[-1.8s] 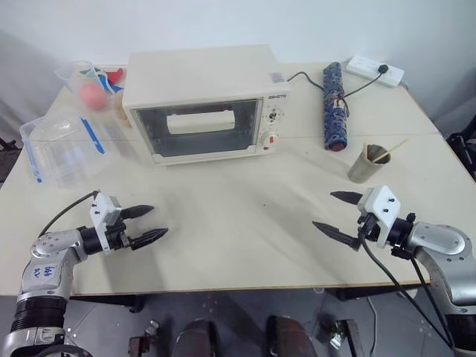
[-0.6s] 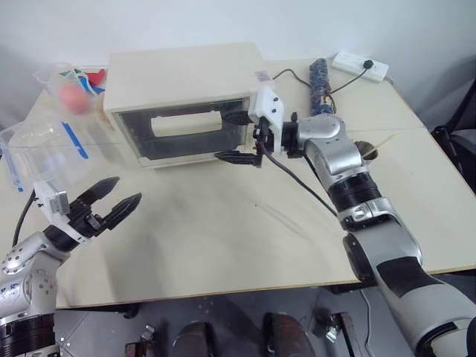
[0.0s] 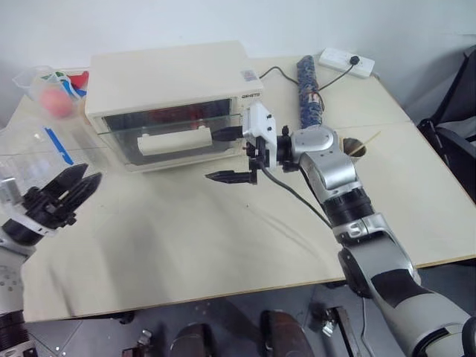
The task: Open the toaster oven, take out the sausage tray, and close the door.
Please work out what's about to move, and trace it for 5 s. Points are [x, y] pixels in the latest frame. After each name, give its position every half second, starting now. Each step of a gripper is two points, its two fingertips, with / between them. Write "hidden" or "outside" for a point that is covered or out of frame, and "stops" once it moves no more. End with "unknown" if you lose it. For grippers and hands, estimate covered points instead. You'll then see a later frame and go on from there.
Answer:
glass oven door with white handle: [175, 142] [176, 156] [182, 164] [192, 188] [194, 190] [187, 193] [186, 194] [184, 195] [184, 195] [181, 196] [187, 194]
metal tray with red sausages: [173, 122] [176, 126] [181, 125] [190, 123] [191, 123] [179, 125] [177, 125] [175, 126] [174, 124] [173, 130] [178, 143]
left gripper: [88, 164]/[102, 173] [62, 132]/[66, 135] [113, 147]/[118, 149] [156, 188]/[160, 190] [165, 193]/[170, 194] [123, 170]/[135, 175] [111, 174]/[128, 180] [100, 178]/[121, 184] [102, 173]/[124, 180] [114, 151]/[135, 159] [119, 129]/[138, 138]
right gripper: [209, 135]/[205, 176] [210, 161]/[203, 202] [229, 184]/[224, 222] [271, 216]/[272, 253] [228, 158]/[213, 190] [184, 135]/[181, 150] [178, 136]/[177, 148] [173, 138]/[172, 147] [173, 138]/[172, 142] [173, 144]/[173, 147] [185, 157]/[186, 161]

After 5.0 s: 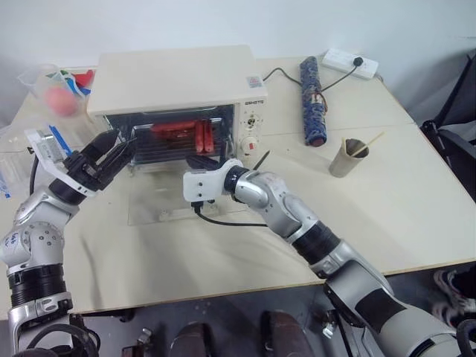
metal tray with red sausages: [178, 143] [179, 151] [179, 149] [179, 148] [178, 147] [178, 146] [179, 152] [184, 167] [193, 173] [194, 174] [194, 181]
left gripper: [119, 129]/[138, 138] [126, 127]/[144, 138] [126, 128]/[144, 139] [125, 129]/[143, 139] [124, 130]/[143, 140] [124, 133]/[142, 142] [126, 130]/[143, 139] [120, 135]/[133, 142] [124, 175]/[131, 169] [144, 193]/[151, 175] [158, 193]/[163, 181]
right gripper: [185, 157]/[186, 161] [196, 168]/[197, 172] [197, 161]/[198, 171] [199, 154]/[200, 170] [195, 155]/[195, 168] [186, 158]/[187, 164] [186, 166]/[188, 171] [193, 182]/[196, 187] [204, 187]/[208, 192] [209, 187]/[213, 193] [211, 194]/[215, 200]

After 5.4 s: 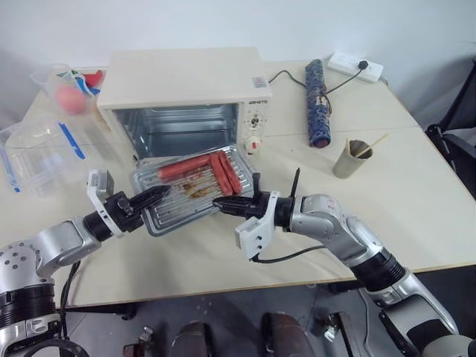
glass oven door with white handle: [189, 189] [191, 187] [193, 187] [195, 186] [197, 186] [194, 185] [193, 172] [190, 152] [187, 132] [188, 132] [193, 132]
metal tray with red sausages: [194, 189] [196, 196] [184, 199] [164, 202] [144, 205] [94, 217] [89, 222] [112, 220] [136, 218] [193, 210] [220, 207]
left gripper: [168, 191]/[171, 187] [173, 198]/[176, 194] [163, 204]/[166, 200] [143, 210]/[145, 206] [123, 216]/[125, 211] [75, 234]/[74, 229] [68, 239]/[68, 235] [93, 236]/[94, 231] [118, 232]/[119, 228] [168, 211]/[171, 207] [194, 202]/[197, 199]
right gripper: [212, 202]/[216, 207] [210, 190]/[217, 217] [220, 190]/[227, 219] [240, 201]/[244, 216] [260, 212]/[262, 213] [237, 206]/[240, 207] [230, 184]/[232, 186] [230, 151]/[233, 153] [231, 118]/[233, 120] [267, 156]/[265, 178] [298, 178]/[292, 209]

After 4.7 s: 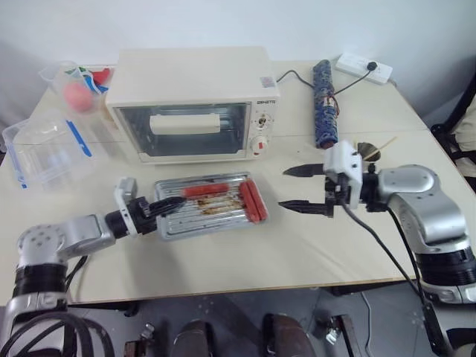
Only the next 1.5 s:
glass oven door with white handle: [187, 132] [197, 131] [194, 131] [190, 130]
metal tray with red sausages: [211, 205] [226, 208] [226, 211] [222, 213]
left gripper: [184, 203]/[187, 199] [200, 202]/[204, 199] [194, 206]/[202, 191] [167, 203]/[160, 186]
right gripper: [283, 173]/[278, 203] [308, 182]/[301, 214] [314, 179]/[305, 212] [309, 184]/[304, 218]

